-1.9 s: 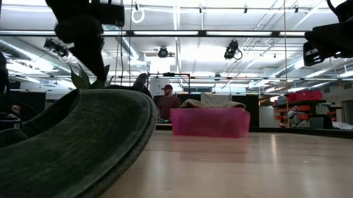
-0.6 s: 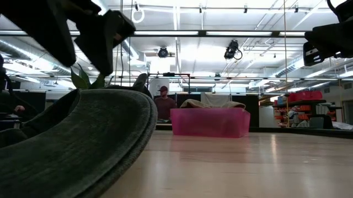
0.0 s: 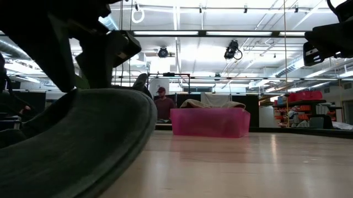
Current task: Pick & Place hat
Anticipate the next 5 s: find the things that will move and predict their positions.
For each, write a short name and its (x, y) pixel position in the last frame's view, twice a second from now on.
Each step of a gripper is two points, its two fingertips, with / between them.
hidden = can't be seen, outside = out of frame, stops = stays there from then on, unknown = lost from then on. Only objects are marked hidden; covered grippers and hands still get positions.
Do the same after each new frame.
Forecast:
dark green cap: (58, 144) (49, 142) (71, 120) (115, 52) (132, 6) (130, 18) (116, 34) (110, 49) (107, 63) (104, 77) (101, 90)
blue plastic bin: hidden (109, 119) hidden (97, 117) stops
robot's left gripper: (106, 95)/(73, 89) (59, 89)/(57, 88) (84, 66)/(83, 66) outside outside outside outside (102, 20)/(102, 21) (111, 38)/(111, 38) (118, 48)/(118, 48) (95, 73)/(94, 73)

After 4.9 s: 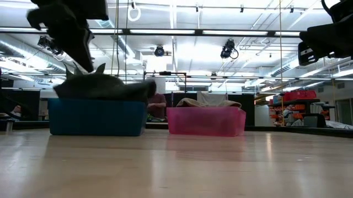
dark green cap: (101, 90) (101, 90) (101, 90) (101, 93) (100, 97) (101, 96) (101, 95) (101, 95) (105, 94) (105, 95) (105, 101)
robot's left gripper: (97, 72)/(97, 72) (101, 70)/(99, 70) (122, 62)/(123, 63) (115, 127)/(115, 127) (119, 120)/(119, 120) (120, 94)/(120, 94) (91, 93)/(91, 93) (80, 108)/(80, 108) (114, 71)/(114, 71) (133, 89)/(133, 89) (122, 117)/(122, 117)

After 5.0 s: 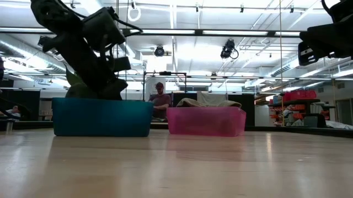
robot's left gripper: (122, 117)/(122, 117) (132, 94)/(132, 94) (150, 67)/(150, 67) (149, 60)/(149, 60) (122, 42)/(122, 42) (98, 28)/(97, 28) (86, 29)/(85, 29) (88, 26)/(87, 26) (88, 40)/(87, 40) (89, 48)/(88, 48) (90, 46)/(89, 46)

